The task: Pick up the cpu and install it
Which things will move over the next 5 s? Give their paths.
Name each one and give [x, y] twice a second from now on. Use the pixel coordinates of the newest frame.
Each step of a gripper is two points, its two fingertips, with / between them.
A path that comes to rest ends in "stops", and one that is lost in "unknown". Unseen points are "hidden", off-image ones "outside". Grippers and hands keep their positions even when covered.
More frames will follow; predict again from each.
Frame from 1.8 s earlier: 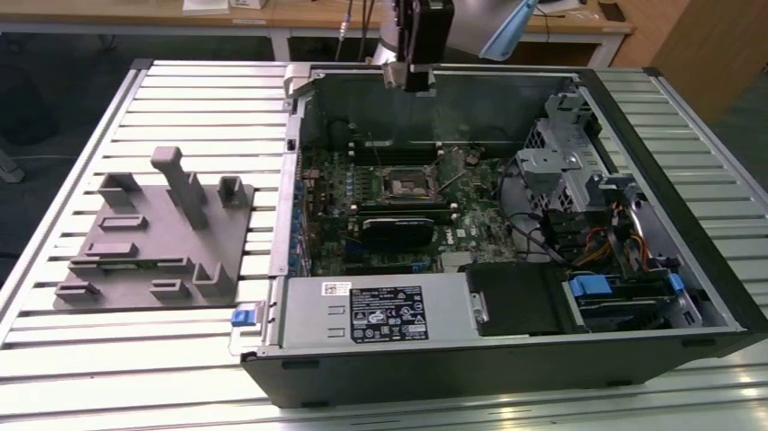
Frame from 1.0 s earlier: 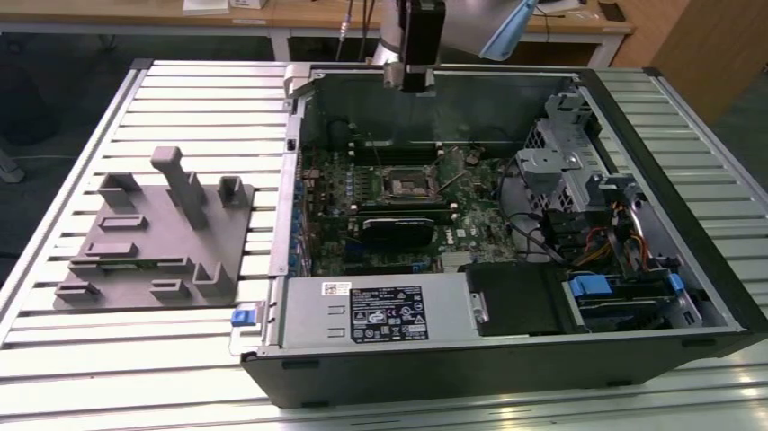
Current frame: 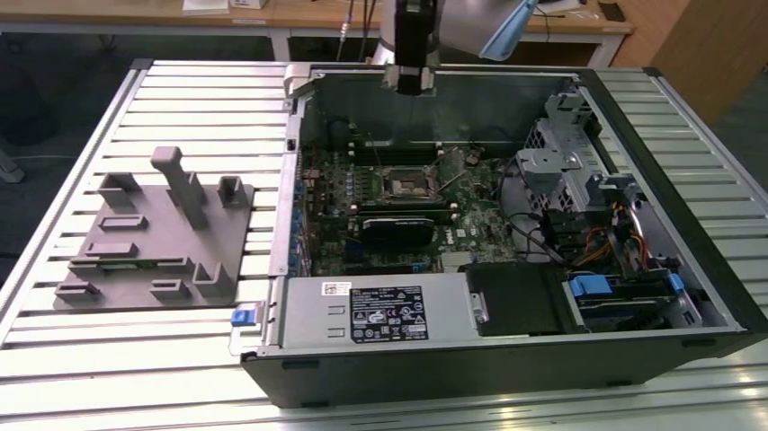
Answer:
silver cpu chip: [408, 77] [408, 78] [408, 81] [409, 85] [410, 89] [411, 91] [411, 95] [410, 102] [410, 106] [411, 111] [412, 116]
gripper: [408, 106]/[412, 82] [407, 107]/[412, 83] [409, 109]/[410, 85] [410, 113]/[408, 88] [411, 118]/[406, 93] [412, 118]/[406, 94] [413, 122]/[407, 98] [412, 128]/[406, 104] [411, 133]/[406, 109] [412, 137]/[406, 113] [413, 141]/[406, 117]

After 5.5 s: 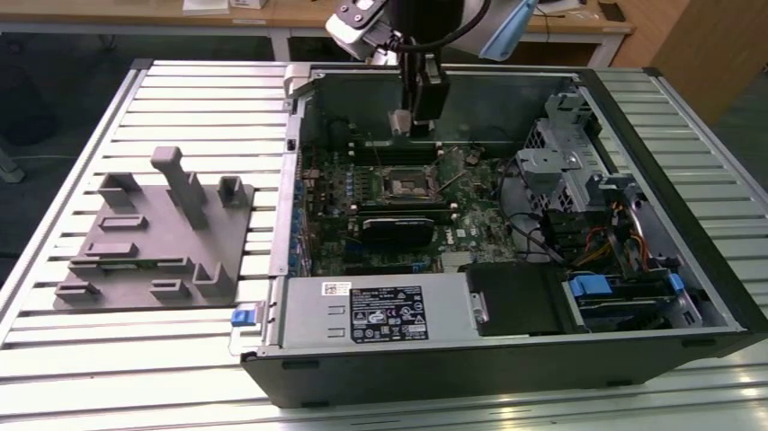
silver cpu chip: [413, 121] [414, 124] [414, 128] [414, 133] [415, 137] [416, 141] [416, 144] [416, 147] [416, 150] stops
gripper: [416, 145]/[409, 121] [416, 148]/[410, 125] [417, 152]/[410, 129] [418, 156]/[411, 133] [419, 159]/[412, 136] [419, 162]/[413, 139] [419, 166]/[413, 144] [420, 168]/[413, 145] [419, 170]/[413, 148] [418, 174]/[413, 151] [418, 176]/[412, 154]

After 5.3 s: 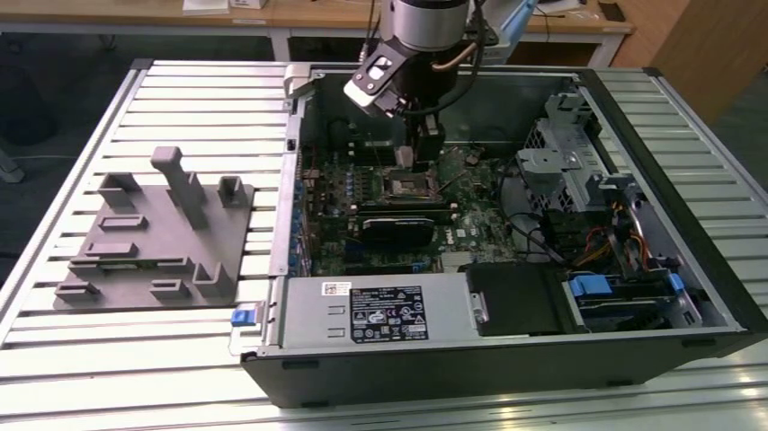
silver cpu chip: [415, 157] [415, 157] [415, 158] [414, 159] [414, 162] [414, 164] [413, 166] [412, 168] stops
gripper: [418, 177]/[412, 155] [417, 178]/[412, 156] [417, 178]/[412, 156] [417, 180]/[411, 158] [416, 182]/[411, 161] [416, 183]/[411, 162] [416, 185]/[410, 164] [415, 187]/[410, 166] stops

